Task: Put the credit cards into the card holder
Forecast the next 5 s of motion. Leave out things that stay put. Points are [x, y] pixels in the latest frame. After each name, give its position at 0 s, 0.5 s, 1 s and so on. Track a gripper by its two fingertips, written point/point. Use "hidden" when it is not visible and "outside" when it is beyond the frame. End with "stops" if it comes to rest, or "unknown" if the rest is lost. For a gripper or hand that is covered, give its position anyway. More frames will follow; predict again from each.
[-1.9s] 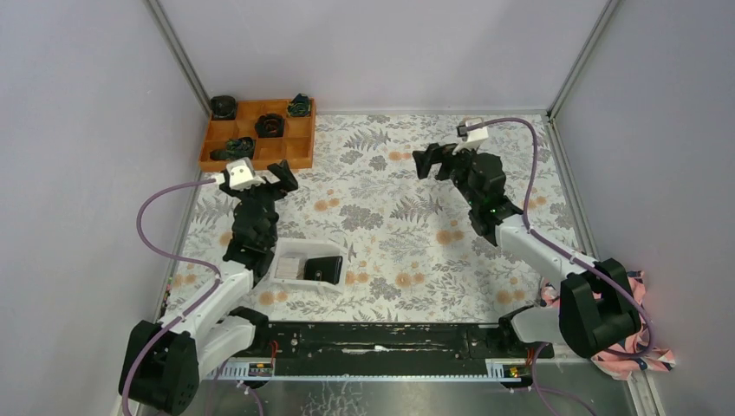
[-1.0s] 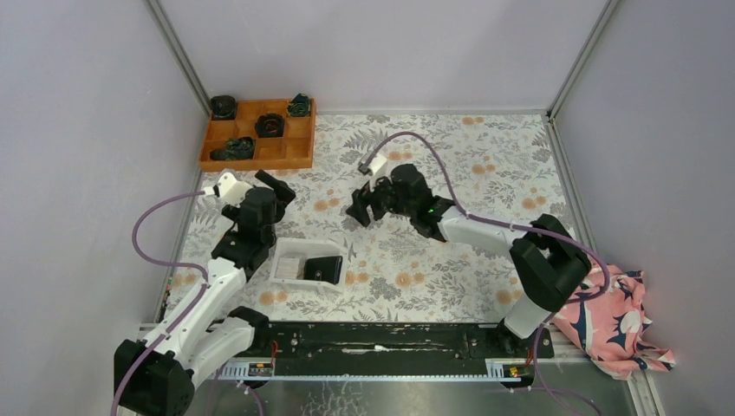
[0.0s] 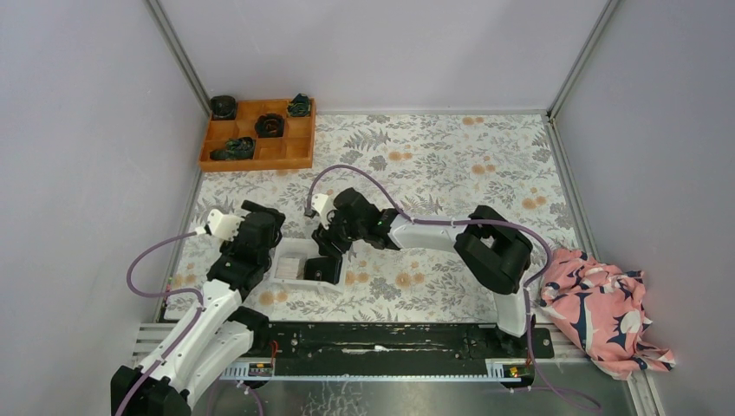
white plastic tray: [307, 263] [307, 257] [312, 246] [321, 226] [327, 211] stops
black card holder: [323, 269] [320, 265] [321, 254] [330, 235] [335, 222] stops
grey card with black stripe: [288, 268] [288, 257] [294, 241] [306, 219] [314, 203] stops
robot's left gripper: [260, 237]/[275, 210] [260, 242]/[275, 216] [259, 243]/[274, 216] [261, 243]/[277, 217] [267, 244]/[283, 219] [270, 246]/[285, 221] [271, 242]/[285, 218] stops
robot's right gripper: [320, 253]/[327, 238] [322, 246]/[323, 242] [327, 234]/[329, 231] [339, 218]/[341, 215] [346, 204]/[349, 201] [342, 200]/[353, 191] [337, 188]/[351, 183] [347, 210]/[362, 211] [345, 207]/[359, 210] [344, 210]/[358, 214] [343, 214]/[357, 218]

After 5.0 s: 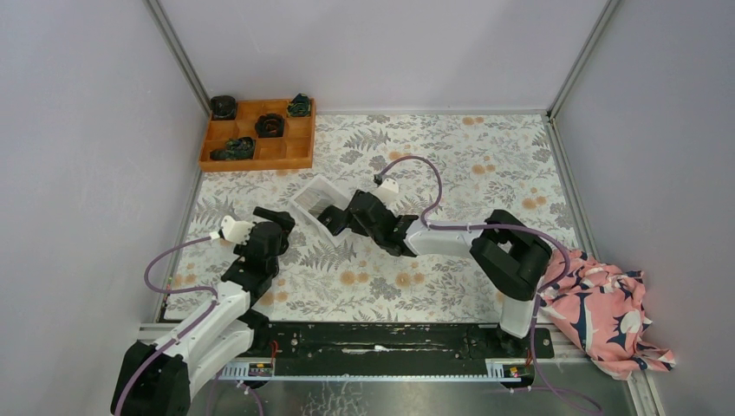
black card holder: [335, 219] [333, 219] [332, 218] [330, 218] [331, 217] [351, 232] [380, 261] [402, 286] [404, 300] [399, 298] [396, 293]
robot's left gripper: [273, 237]/[287, 213] [274, 238]/[288, 215] [274, 237]/[288, 214] [274, 236]/[287, 213] [274, 225]/[288, 204] [302, 205]/[319, 199] [359, 229]/[367, 244] [389, 259]/[396, 282] [393, 265]/[400, 287] [399, 275]/[402, 296] [400, 289]/[400, 291]
robot's right gripper: [343, 214]/[357, 219] [343, 215]/[356, 220] [344, 216]/[348, 218] [342, 216]/[344, 216] [337, 205]/[339, 206] [354, 208]/[355, 208] [393, 251]/[393, 250] [413, 275]/[414, 274] [413, 286]/[414, 286] [407, 284]/[408, 284] [405, 275]/[406, 275]

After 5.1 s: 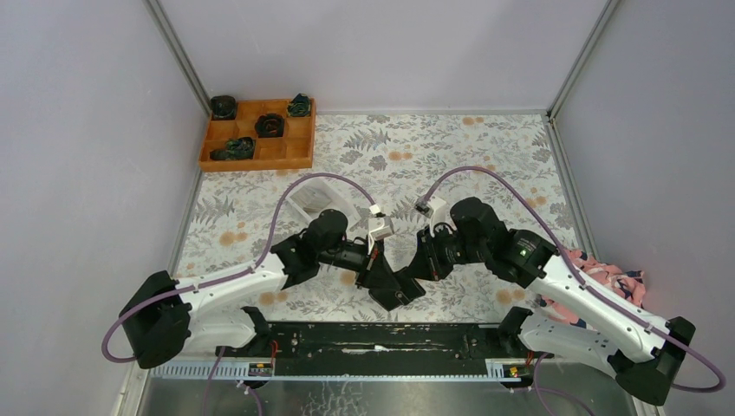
black card holder: [395, 291] [395, 277] [399, 250] [399, 236] [398, 233] [397, 233] [397, 233] [397, 233] [406, 240] [420, 245] [420, 245]
robot's left gripper: [401, 288]/[401, 288] [404, 274]/[404, 274] [402, 238]/[402, 238] [400, 229]/[401, 229] [400, 231]/[400, 231] [399, 231]/[399, 231] [396, 230]/[396, 230] [397, 231]/[397, 231] [396, 242]/[402, 241] [390, 254]/[399, 252] [383, 236]/[391, 234]
robot's right gripper: [406, 272]/[407, 272] [408, 258]/[419, 250] [411, 251]/[426, 242] [402, 242]/[418, 233] [401, 236]/[416, 227] [402, 234]/[410, 229] [403, 230]/[403, 230] [424, 224]/[424, 224] [434, 222]/[434, 222] [434, 232]/[434, 232] [434, 229]/[444, 227]

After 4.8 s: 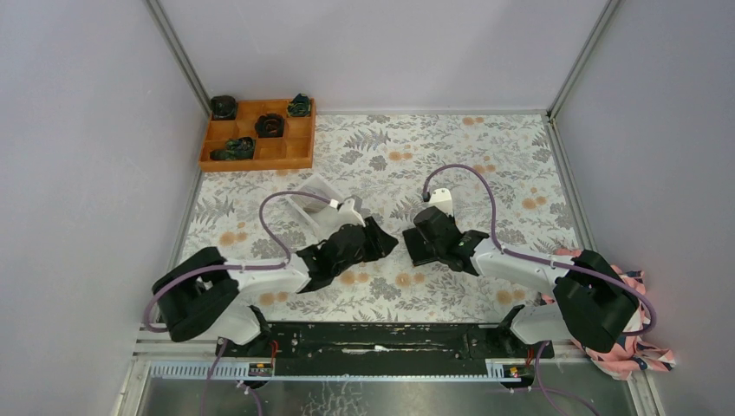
robot's left gripper: [388, 242]/[397, 240] [356, 225]/[367, 221] [308, 235]/[322, 222] [282, 238]/[294, 220] [283, 235]/[292, 217] [289, 236]/[298, 219] [289, 227]/[297, 210] [292, 222]/[300, 205] stops
robot's right gripper: [433, 233]/[443, 231] [423, 213]/[435, 210] [363, 184]/[375, 178] [320, 177]/[331, 169] [305, 185]/[315, 178] [304, 193]/[313, 186] [304, 193]/[313, 188] [307, 189]/[314, 185] [308, 187]/[312, 184] [309, 186]/[313, 184] [314, 182]/[316, 181]

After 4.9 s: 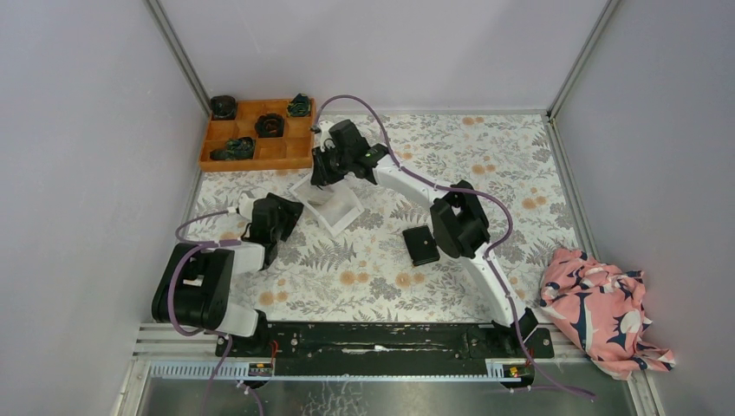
grey card with black stripe: [318, 192] [328, 184] [344, 187] [367, 218] [384, 254] [384, 267] [384, 269] [386, 267] [393, 256] [401, 244] [406, 241]
robot's left gripper: [294, 219]/[302, 203] [293, 217]/[302, 201] [290, 210]/[300, 195] [334, 215]/[345, 213] [369, 238]/[376, 248] [380, 254]/[383, 265] [385, 263]/[385, 269] [386, 266]/[386, 266] [395, 260]/[395, 260] [404, 240]/[404, 240] [407, 238]/[407, 238]
robot's right gripper: [312, 183]/[315, 181] [328, 173]/[328, 173] [342, 173]/[342, 173] [369, 204]/[369, 204] [391, 244]/[391, 244] [387, 253]/[387, 253] [385, 252]/[385, 252] [388, 250]/[389, 249] [402, 238]/[412, 232] [411, 243]/[421, 239] [411, 238]/[421, 235]

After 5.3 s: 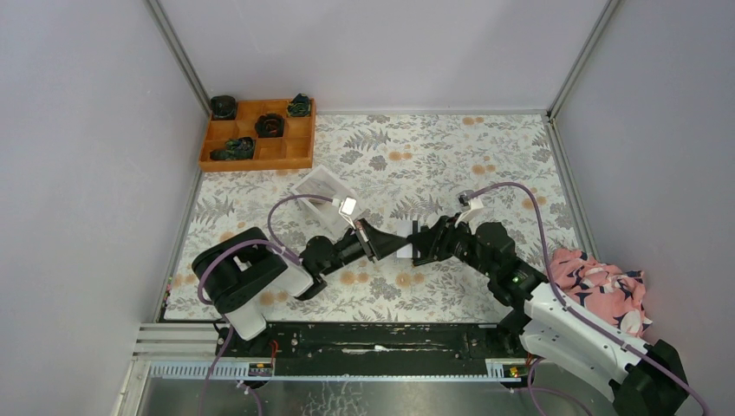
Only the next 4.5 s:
grey card with black stripe: [407, 240] [407, 238] [415, 230] [424, 228] [433, 233] stops
robot's right gripper: [409, 236]/[417, 234] [414, 233]/[414, 233] [418, 228]/[418, 228] [428, 221]/[428, 221] [433, 229]/[433, 229] [439, 229]/[439, 229] [438, 226]/[438, 226] [438, 230]/[438, 230] stops

